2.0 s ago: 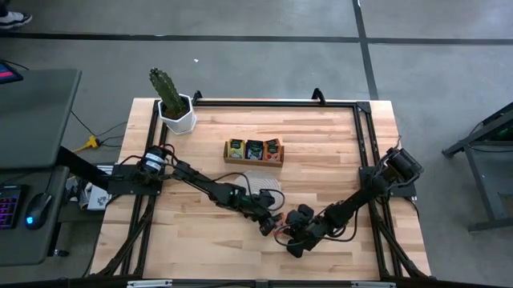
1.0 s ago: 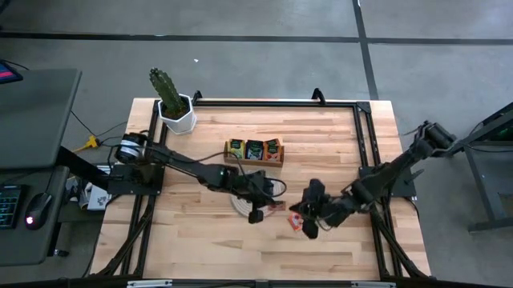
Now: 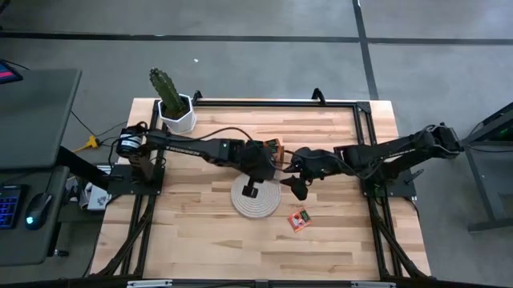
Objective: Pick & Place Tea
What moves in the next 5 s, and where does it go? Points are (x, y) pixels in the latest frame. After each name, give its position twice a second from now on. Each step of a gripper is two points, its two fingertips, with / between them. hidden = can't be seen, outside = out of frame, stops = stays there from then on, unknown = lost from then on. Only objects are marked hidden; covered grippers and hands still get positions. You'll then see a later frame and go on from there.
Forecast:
orange tea packet: (277, 171) (277, 168) (277, 165) (277, 161) (277, 155) (275, 150) stops
robot's left gripper: (271, 178)/(271, 178) (274, 169)/(274, 169) (274, 170)/(274, 170) (274, 169)/(274, 169) (263, 150)/(261, 160) (250, 153)/(248, 164) (238, 161)/(236, 172) (234, 161)/(232, 172) (234, 161)/(232, 173) (237, 165)/(234, 176) (248, 191)/(248, 192)
robot's right gripper: (280, 183)/(283, 173) (281, 177)/(284, 167) (279, 174)/(282, 167) (280, 171)/(280, 171) (283, 168)/(283, 168) (277, 153)/(277, 153) (277, 150)/(277, 150) (275, 151)/(275, 151) (274, 153)/(277, 148) (290, 149)/(291, 147) (315, 170)/(316, 169)

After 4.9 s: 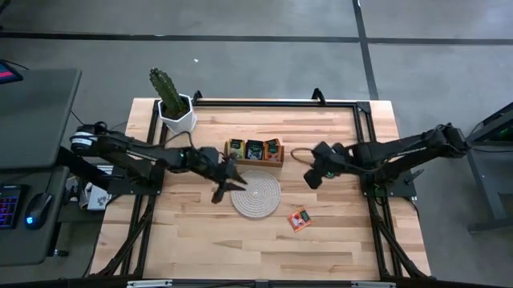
robot's left gripper: (247, 184)/(246, 189) (264, 204)/(263, 204) (292, 218)/(292, 218) (291, 223)/(291, 223) (291, 222)/(291, 222) (295, 218)/(295, 218) (297, 215)/(297, 215) (296, 215)/(296, 215) (297, 216)/(297, 216) (295, 218)/(295, 218) (291, 217)/(291, 217)
robot's right gripper: (310, 165)/(310, 165) (325, 183)/(325, 183) (328, 199)/(329, 199) (325, 210)/(325, 210) (320, 210)/(320, 210) (315, 207)/(315, 207) stops

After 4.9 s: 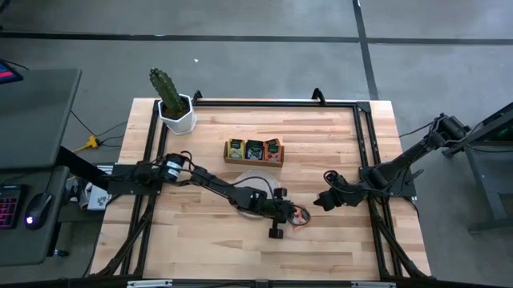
orange tea packet: (300, 218) (303, 222) (301, 220) (301, 220) (301, 220) (301, 220) (301, 220) (301, 220) (299, 215) (292, 202) (284, 163)
robot's left gripper: (292, 217)/(292, 217) (289, 221)/(289, 221) (285, 220)/(285, 220) (285, 220)/(285, 220) (285, 220)/(285, 220) (285, 220)/(285, 220) (286, 220)/(286, 220) (287, 215)/(287, 218) (271, 189)/(270, 193) (233, 171)/(233, 174) (214, 167)/(214, 171)
robot's right gripper: (314, 203)/(314, 203) (306, 211)/(306, 210) (315, 216)/(316, 215) (313, 217)/(318, 214) (306, 215)/(312, 212) (302, 217)/(307, 214) (305, 216)/(305, 216) (306, 215)/(306, 215) (306, 213)/(306, 213) (295, 203)/(295, 203) (288, 163)/(288, 163)

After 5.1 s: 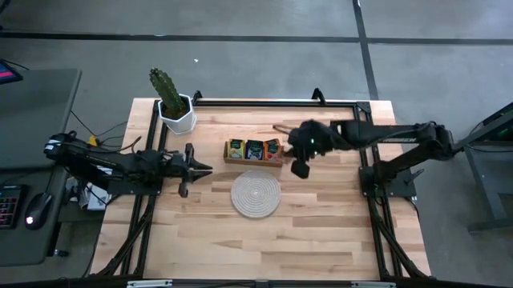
orange tea packet: (282, 154) (270, 151) (269, 151) (269, 152) (269, 151) hidden hidden hidden hidden hidden (272, 146)
robot's left gripper: (212, 169)/(212, 172) (207, 175)/(206, 178) (205, 181)/(204, 185) stops
robot's right gripper: (286, 156)/(286, 156) (274, 152)/(274, 152) (274, 145)/(274, 145) (273, 147)/(273, 147) (273, 150)/(273, 150) (273, 153)/(273, 153) (273, 156)/(273, 156) (275, 150)/(275, 149) (274, 154)/(274, 152) (273, 156)/(275, 148) (277, 148)/(279, 141)

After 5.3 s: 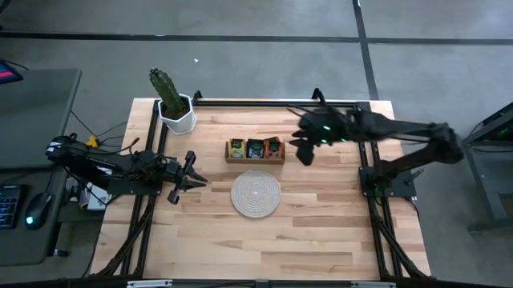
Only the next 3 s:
robot's left gripper: (207, 183)/(206, 186) (208, 179)/(208, 182) (211, 164)/(210, 167) (210, 151)/(210, 154) (205, 152)/(205, 152) (203, 149)/(203, 149) (203, 146)/(203, 146)
robot's right gripper: (288, 143)/(291, 136) (304, 139)/(305, 138) (321, 133)/(321, 133) (322, 138)/(322, 138) (323, 142)/(323, 142) stops

